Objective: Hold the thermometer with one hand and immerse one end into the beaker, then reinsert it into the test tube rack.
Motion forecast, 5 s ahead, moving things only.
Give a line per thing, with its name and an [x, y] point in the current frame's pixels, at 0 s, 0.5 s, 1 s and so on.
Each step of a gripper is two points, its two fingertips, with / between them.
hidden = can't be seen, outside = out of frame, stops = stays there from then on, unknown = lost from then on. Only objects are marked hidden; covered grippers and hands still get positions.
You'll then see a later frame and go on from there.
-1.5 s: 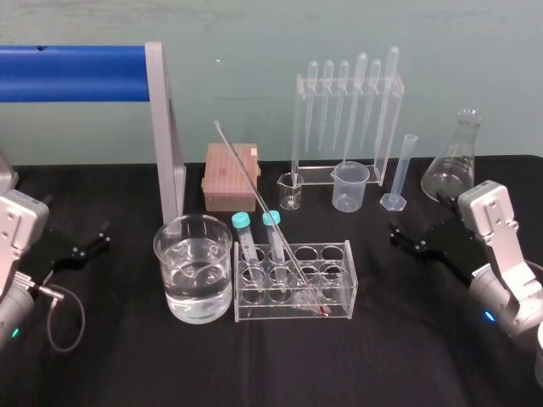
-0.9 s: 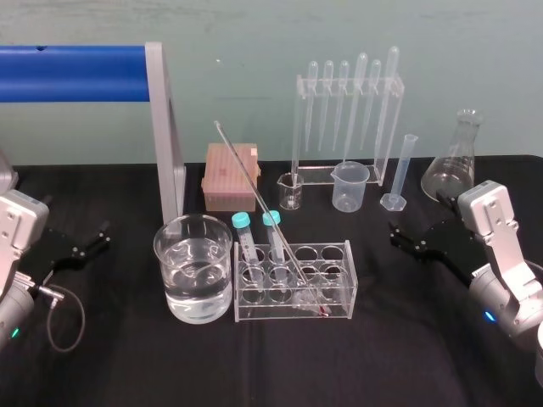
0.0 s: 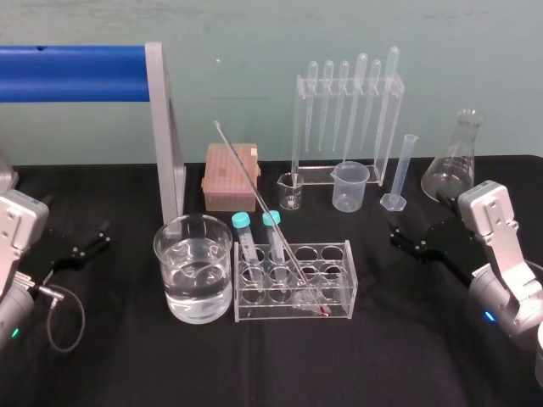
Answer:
glass thermometer with red tip: [271, 219] [271, 219] [271, 219] [271, 219] [271, 219] [271, 219] [271, 219] [271, 219] [268, 210] [263, 193] [280, 138]
robot's right gripper: [390, 217]/[435, 193] [390, 217]/[435, 193] [367, 203]/[409, 183] [285, 194]/[318, 165] [226, 196]/[257, 162] [206, 191]/[237, 159] [207, 189]/[236, 159] [216, 181]/[229, 167] [225, 176]/[227, 173] [222, 158]/[225, 156] [257, 74]/[260, 72]

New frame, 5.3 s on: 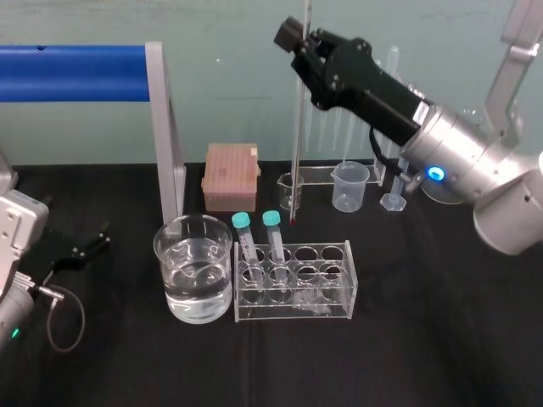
glass thermometer with red tip: [300, 100] [240, 67] [195, 93] [168, 154] [173, 190] [175, 194] [177, 196] stops
robot's right gripper: [280, 24]/[283, 21] outside [121, 18]/[124, 15] [129, 104]/[132, 101] [134, 142]/[136, 139] [137, 147]/[139, 144] stops

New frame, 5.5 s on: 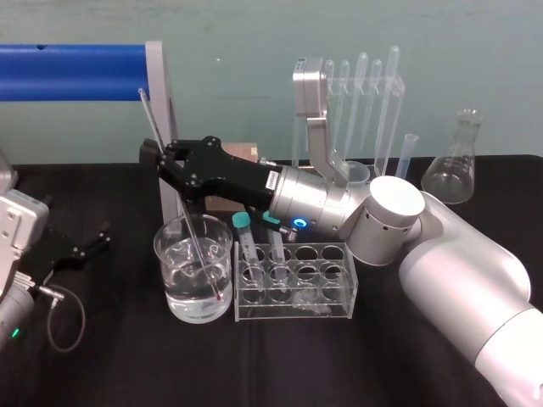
glass thermometer with red tip: [180, 196] [179, 197] [179, 197] [179, 197] [179, 197] [179, 198] [178, 190] [194, 89] [263, 78] [308, 142] [306, 174]
robot's right gripper: [140, 149]/[142, 146] [139, 150]/[141, 147] [139, 149]/[141, 147] [140, 149]/[142, 146] [140, 150]/[142, 147] [140, 150]/[142, 148] [139, 151]/[141, 148] [132, 32]/[134, 29] outside [288, 99]/[291, 97] [274, 118]/[277, 116]

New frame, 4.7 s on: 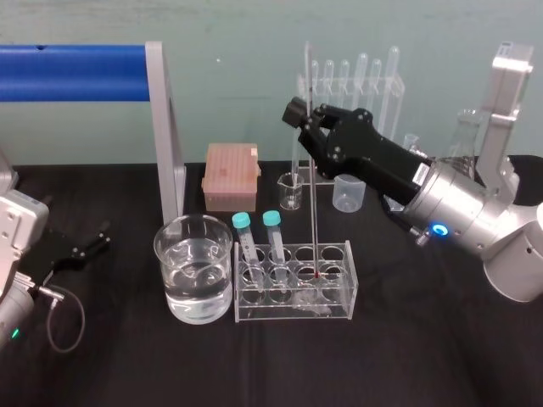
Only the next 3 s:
glass thermometer with red tip: [312, 160] [302, 183] [292, 205] [282, 215] [273, 217] stops
robot's right gripper: [286, 106]/[289, 103] [268, 131]/[270, 128] [256, 161]/[259, 158] [253, 166]/[256, 163] [245, 172]/[258, 157] [259, 149]/[287, 121] [390, 168]/[436, 157]

